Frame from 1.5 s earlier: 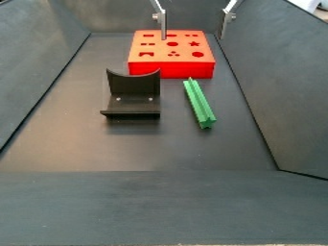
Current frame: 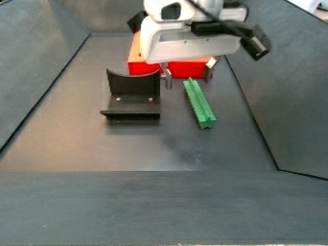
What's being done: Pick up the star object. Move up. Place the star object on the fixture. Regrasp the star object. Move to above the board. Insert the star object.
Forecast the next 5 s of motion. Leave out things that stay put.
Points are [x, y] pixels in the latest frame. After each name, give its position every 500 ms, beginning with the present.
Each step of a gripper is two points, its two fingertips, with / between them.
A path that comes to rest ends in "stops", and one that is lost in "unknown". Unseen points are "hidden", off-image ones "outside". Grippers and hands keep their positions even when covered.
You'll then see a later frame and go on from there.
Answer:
green star-shaped peg: [199, 103] [200, 103] [202, 102] [203, 102] [203, 101] [204, 92] [206, 80] [204, 57] [202, 31] [197, 7] [173, 2]
gripper: [170, 87]/[203, 82] [177, 95]/[207, 91] [184, 95]/[203, 93] [188, 94]/[201, 92] [187, 93]/[201, 92] [188, 88]/[202, 86] [188, 74]/[203, 73] [190, 55]/[206, 54] [194, 29]/[211, 28] [180, 4]/[199, 5] outside

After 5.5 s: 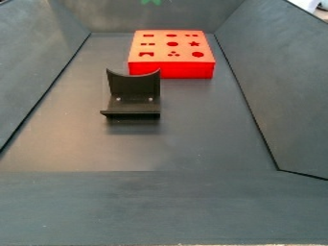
green star-shaped peg: [151, 1] [145, 12] [139, 23] [135, 33] [136, 35] [135, 62] [133, 78] stops
gripper: outside [130, 14]/[149, 15] [125, 17]/[144, 18] [126, 15]/[144, 14] [126, 14]/[144, 13] [127, 43]/[144, 43] [118, 59]/[153, 59] [113, 33]/[152, 33] [108, 5]/[149, 5] outside outside

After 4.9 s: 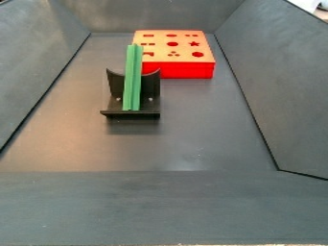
green star-shaped peg: [133, 78] [133, 78] [133, 78] [133, 78] [133, 78] [133, 78] [133, 78] [133, 78] [135, 73] [139, 60] [145, 32]
gripper: outside outside outside outside outside outside [112, 25]/[152, 21] [115, 53]/[153, 50] [124, 70]/[145, 68] [131, 53]/[147, 52] [137, 22]/[155, 22]

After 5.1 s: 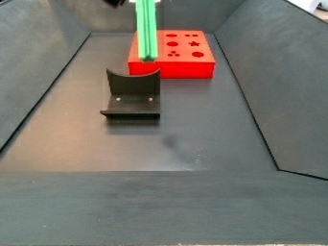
green star-shaped peg: [147, 26] [153, 6] hidden hidden hidden hidden hidden [181, 2] [185, 5] [190, 9] [194, 13]
gripper: [138, 17]/[156, 17] outside outside outside outside outside outside outside outside outside outside

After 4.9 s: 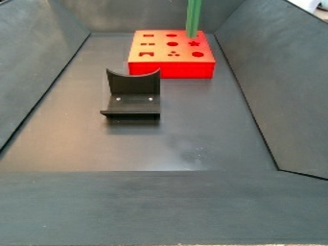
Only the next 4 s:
green star-shaped peg: [194, 12] [194, 16] [195, 19] stops
gripper: outside [191, 1]/[204, 3] [193, 3]/[205, 4] stops

